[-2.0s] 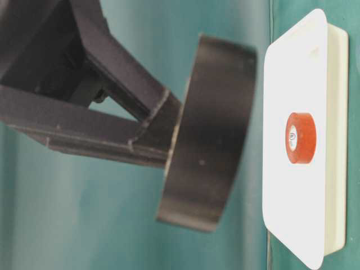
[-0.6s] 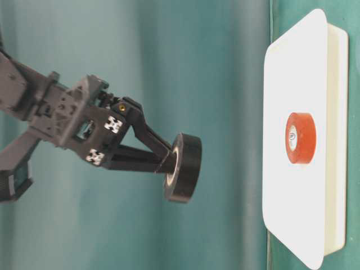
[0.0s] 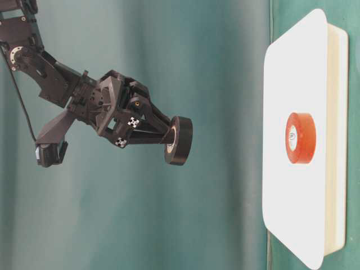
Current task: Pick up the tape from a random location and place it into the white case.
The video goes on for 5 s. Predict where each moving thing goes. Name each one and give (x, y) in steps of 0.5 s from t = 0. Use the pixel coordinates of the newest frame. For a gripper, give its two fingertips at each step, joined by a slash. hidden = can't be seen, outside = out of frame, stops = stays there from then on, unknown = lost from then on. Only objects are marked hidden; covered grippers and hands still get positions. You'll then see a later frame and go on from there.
black tape roll: (178, 141) (193, 100) (201, 77) (200, 76) (200, 76) (204, 76) (252, 78) (292, 78) (305, 76) stops
right gripper: (182, 142)/(179, 138) (196, 101)/(194, 98) (203, 77)/(202, 74) (203, 77)/(201, 73) (202, 76)/(200, 73) (207, 76)/(205, 73) (254, 78)/(252, 75) (294, 78)/(292, 75) (303, 79)/(301, 76) (274, 85)/(269, 80) (237, 90)/(229, 80)

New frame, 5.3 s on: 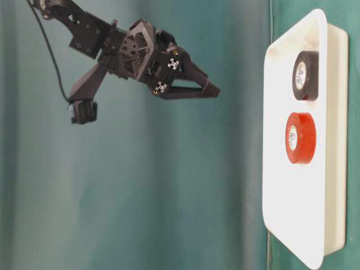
right gripper: (219, 93)/(208, 78) (226, 121)/(223, 119) (168, 80)/(165, 75) (107, 22)/(103, 17) outside outside outside outside outside outside outside

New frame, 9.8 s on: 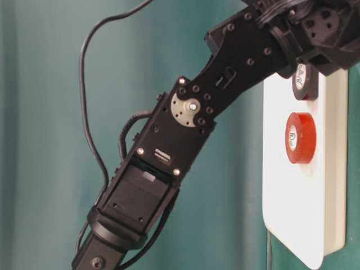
blue tape roll: hidden hidden hidden hidden hidden hidden hidden hidden (78, 57) (55, 209) hidden
left gripper: outside outside outside outside outside outside outside outside (82, 44)/(94, 66) (62, 194)/(73, 219) outside

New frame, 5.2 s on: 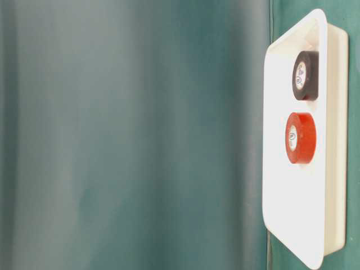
blue tape roll: hidden hidden (131, 234) (142, 217) (145, 210) (148, 212) (151, 213) (210, 213) (263, 203) (287, 201) (299, 200)
left gripper: outside outside (131, 231)/(135, 240) (143, 214)/(145, 222) (146, 209)/(149, 216) (149, 211)/(152, 218) (152, 211)/(155, 219) (211, 211)/(213, 219) (265, 202)/(265, 210) (284, 199)/(281, 209) (287, 197)/(279, 213)

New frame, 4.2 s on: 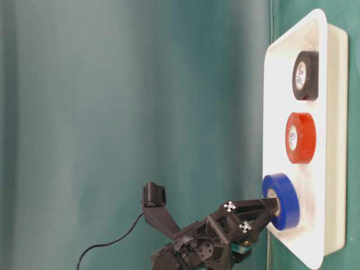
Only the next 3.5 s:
blue tape roll: (281, 201) (293, 201) (305, 200) stops
left gripper: (282, 200)/(282, 208) (285, 198)/(280, 211) (289, 196)/(278, 214) (255, 200)/(247, 218) (211, 205)/(207, 222) (199, 201)/(197, 214) (178, 208)/(177, 221) (161, 213)/(161, 226)

